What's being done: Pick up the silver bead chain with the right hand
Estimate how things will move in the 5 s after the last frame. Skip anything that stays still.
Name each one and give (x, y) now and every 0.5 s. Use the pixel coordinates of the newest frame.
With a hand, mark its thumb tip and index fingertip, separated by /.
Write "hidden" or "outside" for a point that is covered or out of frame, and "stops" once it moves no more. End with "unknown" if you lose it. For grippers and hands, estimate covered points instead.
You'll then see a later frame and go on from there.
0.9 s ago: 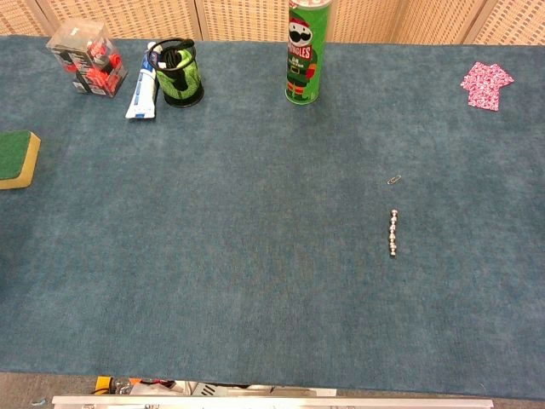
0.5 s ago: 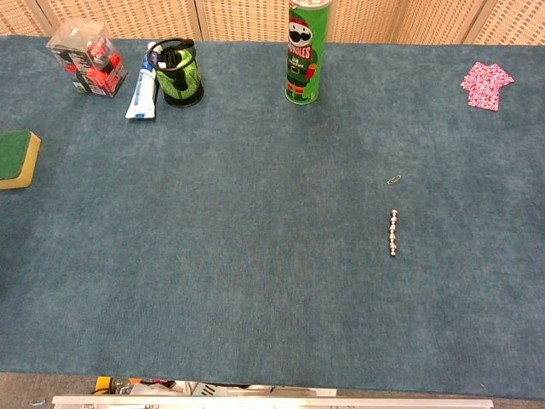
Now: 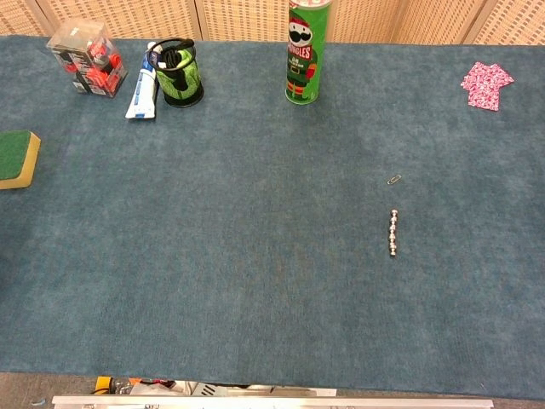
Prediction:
silver bead chain: (393, 233) (393, 233) (393, 233) (393, 233) (393, 233) (393, 233) (393, 233) (392, 231) (392, 230) (396, 205) (419, 175)
white robot hand: outside outside (470, 219)/(447, 188) (447, 233)/(428, 210) (418, 248)/(405, 234) (406, 251)/(393, 238) (399, 252)/(386, 241) (394, 251)/(385, 242) (393, 250)/(385, 242) (395, 227)/(388, 217) (415, 197)/(410, 186)

